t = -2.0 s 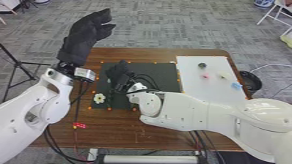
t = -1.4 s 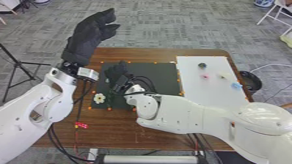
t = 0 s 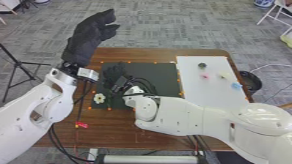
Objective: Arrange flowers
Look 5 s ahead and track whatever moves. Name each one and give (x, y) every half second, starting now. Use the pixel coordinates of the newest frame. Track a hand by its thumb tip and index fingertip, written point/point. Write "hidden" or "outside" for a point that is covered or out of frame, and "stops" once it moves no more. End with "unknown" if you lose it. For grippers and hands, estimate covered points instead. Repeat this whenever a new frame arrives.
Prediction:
left robot hand: (120, 26)/(114, 10) (117, 25)/(111, 9) (115, 24)/(109, 8) (102, 32)/(94, 17) (99, 55)/(93, 42) (100, 55)/(93, 42) (100, 56)/(94, 43) (101, 55)/(94, 42) (103, 48)/(96, 35) (99, 46)/(92, 32) (99, 48)/(92, 35)
right robot hand: (106, 87)/(104, 74) (106, 87)/(102, 72) (106, 87)/(100, 71) (134, 78)/(132, 59) (222, 81)/(230, 67) (232, 91)/(239, 75) (236, 91)/(239, 80) (229, 88)/(232, 78) (210, 76)/(211, 65) (222, 72)/(221, 59) (231, 85)/(230, 74)

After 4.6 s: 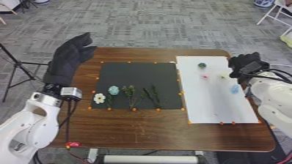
light blue flower: (235, 89) (234, 91) (226, 93) (188, 79) (147, 63) (134, 72) (123, 81) (127, 85) stops
left robot hand: (97, 47)/(89, 33) (99, 49)/(92, 35) (100, 48)/(94, 35) (100, 40)/(93, 25) (100, 29)/(92, 14) (100, 25)/(92, 10) (100, 23)/(92, 7) (100, 24)/(92, 9) (100, 24)/(92, 8) (99, 28)/(92, 13) (99, 33)/(92, 19)
right robot hand: (230, 76)/(229, 62) (232, 87)/(230, 77) (226, 94)/(224, 86) (190, 81)/(188, 73) (149, 66)/(147, 57) (135, 74)/(131, 65) (124, 82)/(118, 73) (128, 85)/(122, 77) (131, 82)/(126, 71) (153, 80)/(150, 70) (181, 79)/(180, 70)

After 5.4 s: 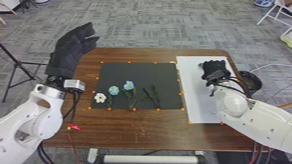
left robot hand: (99, 37)/(92, 23) (102, 30)/(95, 15) (106, 23)/(99, 7) (109, 20)/(102, 4) (110, 21)/(103, 5) (105, 21)/(97, 4) (91, 33)/(82, 18) (72, 67)/(62, 55) (80, 60)/(72, 47) (81, 53)/(73, 39) (82, 52)/(74, 38)
right robot hand: (203, 78)/(203, 70) (178, 81)/(176, 72) (152, 84)/(149, 75) (137, 87)/(133, 76) (134, 87)/(131, 76) (143, 81)/(144, 65) (178, 74)/(180, 55) (214, 78)/(219, 61) (218, 76)/(224, 61) (216, 75)/(222, 63) (215, 77)/(218, 66)

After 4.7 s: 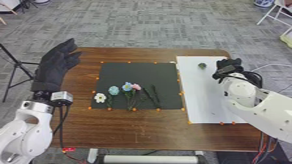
cream ruffled flower: hidden hidden (167, 67) (142, 76) (147, 87) (150, 84) (151, 84) stops
right robot hand: (214, 76)/(218, 64) (216, 78)/(219, 67) (187, 73)/(186, 63) (141, 78)/(139, 70) (146, 89)/(143, 80) (148, 88)/(145, 78) (152, 81)/(152, 67) (157, 74)/(158, 56) (162, 67)/(165, 46) (189, 69)/(192, 54) (203, 71)/(206, 59)

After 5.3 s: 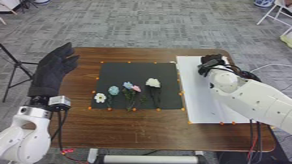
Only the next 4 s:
dark blue-green flower: (202, 67) (193, 75) (184, 83) (175, 91) (165, 93) stops
left robot hand: (79, 56)/(71, 43) (81, 62)/(73, 50) (84, 68)/(75, 56) (86, 74)/(77, 63) (87, 75)/(78, 64) (88, 75)/(80, 65) (87, 77)/(80, 67) (93, 80)/(88, 71) (98, 82)/(94, 74)
right robot hand: (200, 71)/(203, 61) (192, 79)/(194, 69) (185, 86)/(185, 77) (177, 93)/(177, 85) (166, 97)/(168, 87) (169, 93)/(169, 79) (176, 80)/(174, 62) (193, 68)/(190, 51) (202, 74)/(208, 53)

